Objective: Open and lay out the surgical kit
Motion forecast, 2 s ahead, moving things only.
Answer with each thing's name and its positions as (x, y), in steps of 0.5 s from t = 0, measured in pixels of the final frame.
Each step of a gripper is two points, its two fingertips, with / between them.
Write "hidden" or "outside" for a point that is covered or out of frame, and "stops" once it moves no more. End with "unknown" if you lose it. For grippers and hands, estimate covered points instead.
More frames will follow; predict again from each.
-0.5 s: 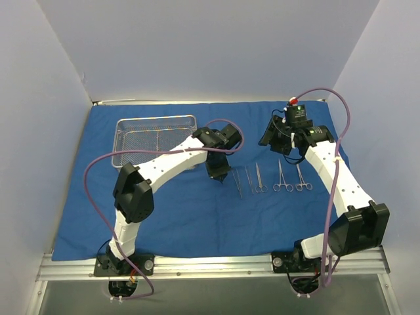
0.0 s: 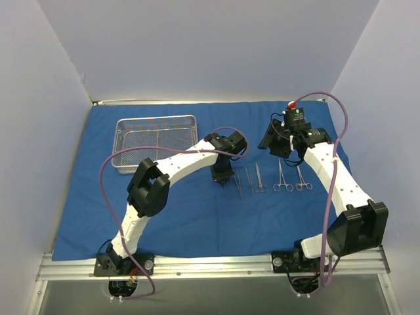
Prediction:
robot's left gripper: (223, 184)/(223, 184) (226, 187)/(226, 187) (225, 193)/(227, 192) (214, 190)/(233, 188) (218, 175)/(238, 173)
robot's right gripper: (259, 146)/(268, 151) (259, 149)/(268, 153) (258, 149)/(267, 153) (255, 148)/(270, 155) (251, 171)/(270, 178)

